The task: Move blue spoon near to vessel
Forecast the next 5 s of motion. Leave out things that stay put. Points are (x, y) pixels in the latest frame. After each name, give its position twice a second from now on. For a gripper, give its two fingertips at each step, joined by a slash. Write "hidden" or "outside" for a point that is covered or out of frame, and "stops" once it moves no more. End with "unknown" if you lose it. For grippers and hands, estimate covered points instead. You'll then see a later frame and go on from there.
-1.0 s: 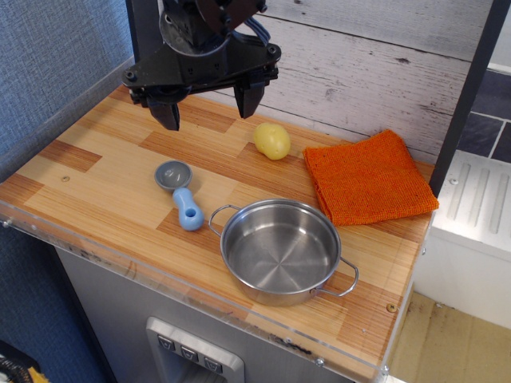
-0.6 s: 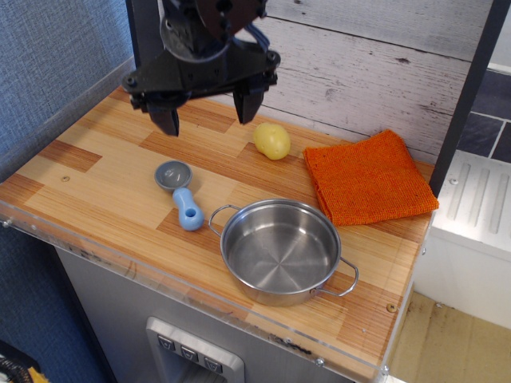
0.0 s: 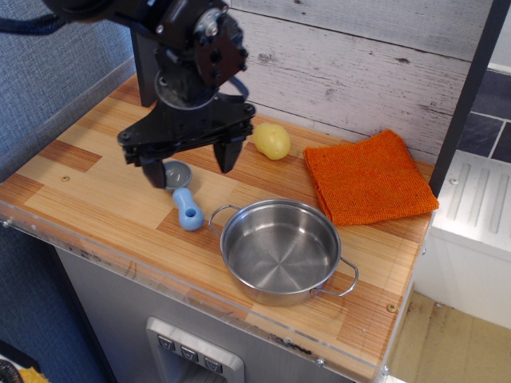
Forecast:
blue-handled spoon with grey bowl: (180, 195) (180, 195) (181, 195) (188, 183) (186, 149) (187, 112) (181, 112) (177, 111) stops
black robot gripper: (160, 188)/(226, 172) (167, 213)/(223, 201) (176, 229)/(221, 219) (184, 220)/(219, 212) (184, 184)/(216, 176) (187, 143)/(216, 134) (183, 140)/(208, 131) (182, 138)/(209, 126) (178, 148)/(216, 128) (179, 138)/(219, 118) (170, 100)/(214, 76)

